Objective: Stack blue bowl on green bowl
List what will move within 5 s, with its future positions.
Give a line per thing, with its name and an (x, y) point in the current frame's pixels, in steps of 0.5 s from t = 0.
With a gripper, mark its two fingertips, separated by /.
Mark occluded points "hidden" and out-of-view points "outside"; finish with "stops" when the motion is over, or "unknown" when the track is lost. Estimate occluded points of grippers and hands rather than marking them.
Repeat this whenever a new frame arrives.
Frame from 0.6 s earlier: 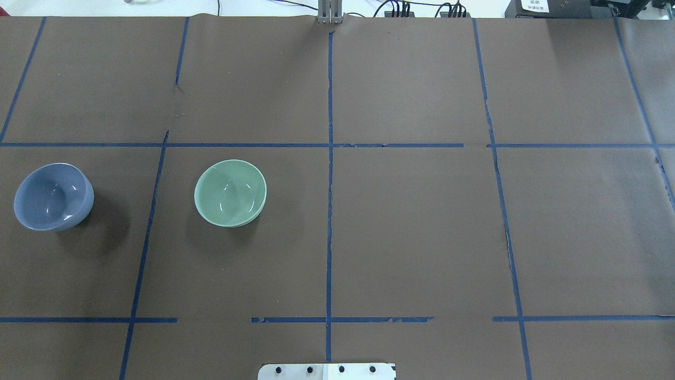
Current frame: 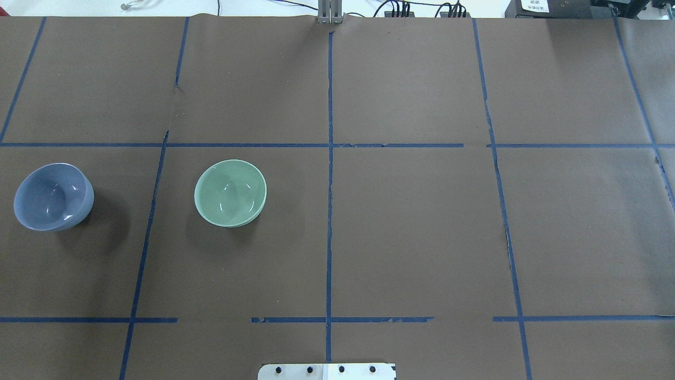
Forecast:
blue bowl: (54, 197) (54, 197) (54, 197) (54, 197) (54, 197) (55, 205) (23, 184) (48, 161) (168, 169) (219, 165) (224, 172)
robot's left gripper: outside outside outside outside/(32, 198) (11, 209)/(39, 207) (27, 207)/(29, 206) outside outside (128, 183)/(131, 182) (185, 179)/(187, 178) (190, 186)/(192, 185)

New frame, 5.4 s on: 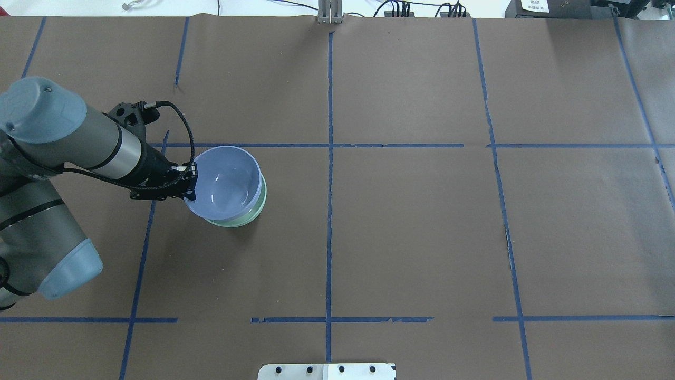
robot's left gripper: (190, 195)/(192, 194) (190, 198)/(192, 197) (186, 199)/(195, 197) (165, 196)/(204, 186) (106, 132)/(149, 131) outside/(26, 97) outside outside outside stops

